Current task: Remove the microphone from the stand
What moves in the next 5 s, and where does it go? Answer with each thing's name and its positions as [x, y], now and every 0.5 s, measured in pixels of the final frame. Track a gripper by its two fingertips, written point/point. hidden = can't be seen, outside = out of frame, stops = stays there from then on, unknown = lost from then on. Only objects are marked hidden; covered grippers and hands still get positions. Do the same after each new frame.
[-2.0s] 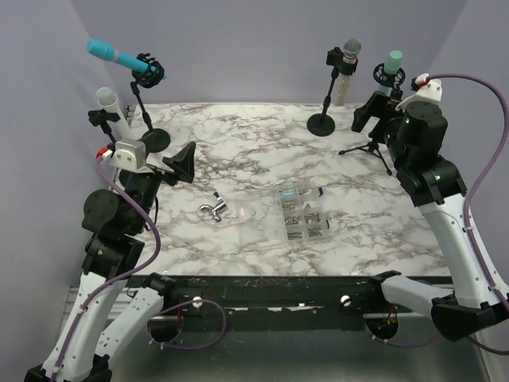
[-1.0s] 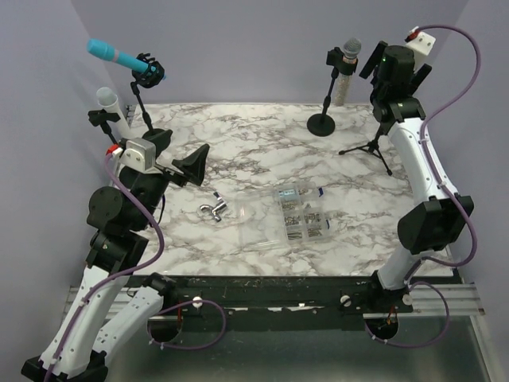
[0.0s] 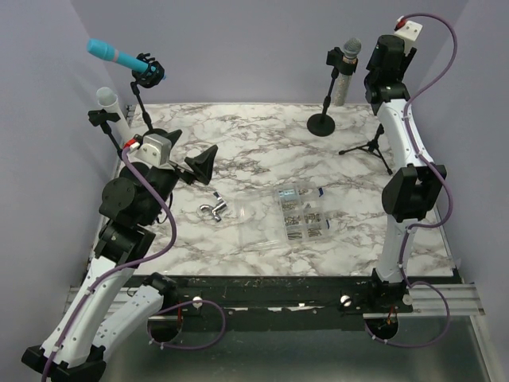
mint green microphone: hidden hidden [415, 32] [425, 33] [377, 79] [347, 133] [351, 195] [349, 223] [348, 234] stops
robot's left gripper: [185, 130]/[217, 145] [188, 131]/[220, 146] [191, 131]/[223, 146] [193, 131]/[224, 146] [197, 133]/[228, 149] [200, 134]/[231, 150] [207, 136]/[237, 152] stops
robot's right gripper: [383, 58]/[399, 65] [388, 54]/[402, 59] [415, 12]/[432, 20] [440, 13]/[458, 23] [388, 56]/[404, 58] [344, 112]/[357, 114] [346, 173]/[360, 175] [342, 197]/[356, 199] [341, 209]/[355, 211] [341, 209]/[354, 210] [334, 203]/[359, 206]

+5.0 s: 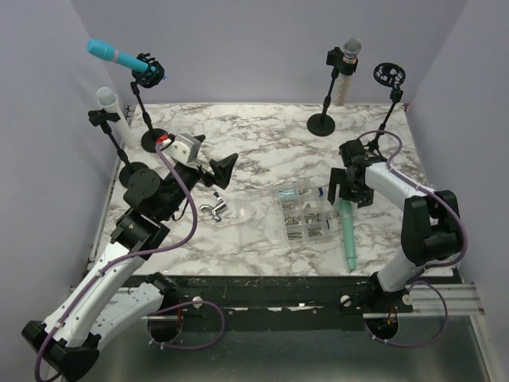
mint green microphone: [348, 235] [344, 233] [338, 234] stops
robot's left gripper: [207, 136]/[237, 153] [209, 137]/[238, 154] [208, 137]/[238, 155] [211, 137]/[240, 155] [230, 132]/[257, 146] [227, 143]/[253, 158] stops
robot's right gripper: [334, 202]/[359, 206] [348, 127]/[374, 135] [385, 90]/[412, 106] [384, 116]/[406, 130] [381, 125]/[392, 140] [380, 126]/[384, 136] [380, 130]/[381, 133] [384, 131]/[385, 133] [385, 130]/[389, 132] [382, 131]/[386, 132] [378, 131]/[387, 133]

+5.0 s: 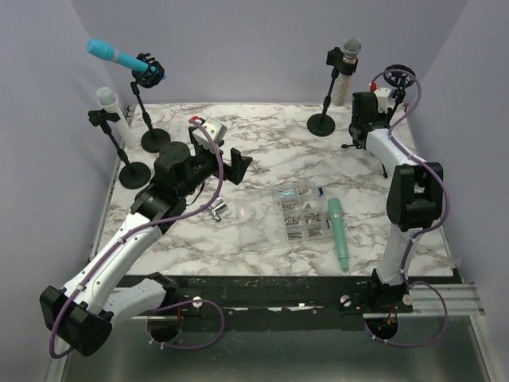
black tripod stand with ring mount: [387, 123] [386, 123] [385, 123] [385, 123] [385, 123] [385, 123] [385, 125] [386, 129] [387, 134] stops
robot's right gripper: [377, 131]/[387, 133] [364, 120]/[388, 128] [388, 83]/[414, 99] [394, 88]/[418, 105] [401, 78]/[426, 96] [398, 88]/[421, 105] [409, 71]/[433, 89] [395, 106]/[417, 121] [379, 95]/[400, 110] [351, 75]/[370, 84] [344, 45]/[369, 60]

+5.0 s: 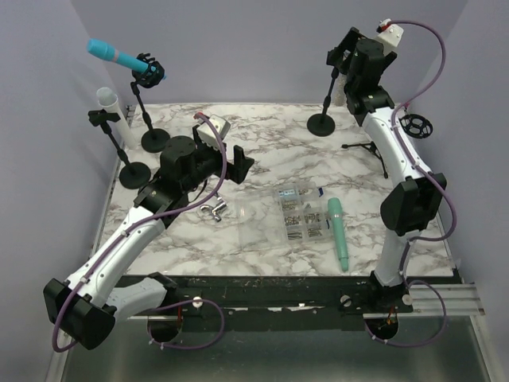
glittery microphone with silver head: [345, 72] hidden hidden hidden [337, 74] [329, 78] [320, 83] [320, 83] [320, 83] [320, 81] [322, 78]
black round-base stand with clip: [329, 93] [329, 93] [329, 93] [327, 93] [322, 94] [313, 101] [304, 110] stops
robot's left gripper: [229, 145]/[254, 159] [229, 145]/[254, 159] [230, 147]/[255, 160] [232, 148]/[256, 161] [237, 146]/[260, 160] [262, 101]/[285, 113] [285, 71]/[304, 85] [291, 72]/[308, 87] [304, 73]/[309, 78] stops
robot's right gripper: [343, 45]/[369, 60] [346, 42]/[371, 55] [345, 40]/[371, 52] [342, 49]/[358, 54] [329, 52]/[345, 52] [321, 60]/[334, 57] [309, 67]/[321, 62] [309, 67]/[320, 62] [309, 68]/[320, 62] [308, 63]/[320, 59] [311, 54]/[324, 51]

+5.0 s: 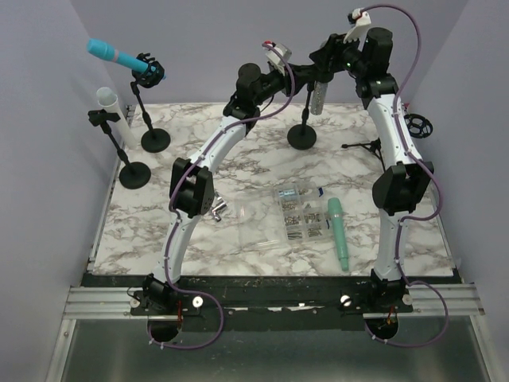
glittery microphone with silver head: [322, 78] [327, 56] [344, 17] [355, 43] [350, 110] [356, 163] [362, 208] [360, 224] [358, 228] stops
robot's left gripper: [304, 70]/[309, 75] [301, 74]/[307, 79] [301, 74]/[308, 80] [293, 82]/[311, 92] [270, 92]/[290, 102] [249, 138]/[269, 148] [238, 151]/[258, 164] stops
robot's right gripper: [311, 54]/[323, 51] [315, 36]/[329, 30] outside [357, 4]/[375, 4] [346, 79]/[361, 83] [352, 147]/[368, 150] [356, 184]/[373, 186] [352, 204]/[368, 204] [349, 208]/[365, 208] [347, 207]/[363, 207] [342, 209]/[363, 209]

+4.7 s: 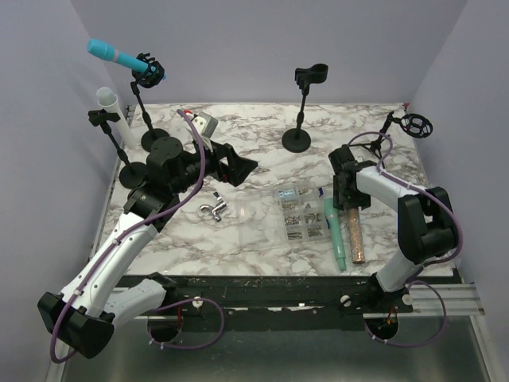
black round-base stand with clip: [303, 109] [303, 109] [303, 109] [303, 109] [303, 109] [302, 108] [302, 113] [301, 119] [306, 117] [312, 113] [304, 122]
robot's left gripper: [236, 150]/[257, 162] [236, 150]/[258, 162] [235, 149]/[257, 162] [231, 139]/[254, 153] [223, 149]/[248, 165] [224, 149]/[249, 165] [224, 149]/[248, 164] [217, 151]/[243, 166] [215, 156]/[241, 170] stops
robot's right gripper: [344, 208]/[362, 208] [342, 209]/[363, 208] [337, 178]/[361, 180] [305, 100]/[323, 117] [300, 67]/[309, 89] [300, 68]/[307, 87] [305, 81]/[308, 93] [300, 100]/[304, 110] [303, 100]/[307, 109] [348, 93]/[352, 100] [329, 107]/[330, 107]

